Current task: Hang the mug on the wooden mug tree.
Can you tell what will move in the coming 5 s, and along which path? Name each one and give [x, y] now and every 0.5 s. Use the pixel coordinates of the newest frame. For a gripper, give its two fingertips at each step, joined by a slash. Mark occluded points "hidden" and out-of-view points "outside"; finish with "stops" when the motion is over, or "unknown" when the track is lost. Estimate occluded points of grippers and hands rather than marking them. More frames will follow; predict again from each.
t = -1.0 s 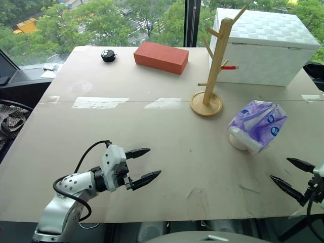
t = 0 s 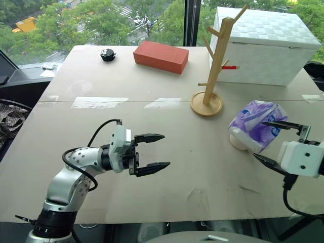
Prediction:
purple tissue pack: [257, 126] [260, 118] [264, 108] [287, 108] [293, 114] stops
pale pink mug: [248, 133] [248, 133] [248, 133] [248, 133] [248, 133] [248, 133] [248, 130] [251, 133] [241, 117] [237, 84] [220, 77]
left gripper: [165, 137]/[170, 163] [167, 136]/[173, 164] [168, 136]/[174, 165] [171, 128]/[179, 156] [168, 127]/[177, 155] [170, 131]/[177, 160] [170, 137]/[176, 169] [168, 138]/[175, 169] [155, 120]/[171, 145] [145, 119]/[160, 141] [136, 119]/[155, 141]
right gripper: [262, 123]/[253, 154] [261, 121]/[254, 141] [263, 117]/[258, 125] [283, 108]/[278, 117] [293, 138]/[276, 152] [266, 153]/[243, 159] [266, 143]/[254, 146] [261, 142]/[256, 144] [258, 123]/[255, 126] [255, 81]/[252, 86] [235, 71]/[234, 76]

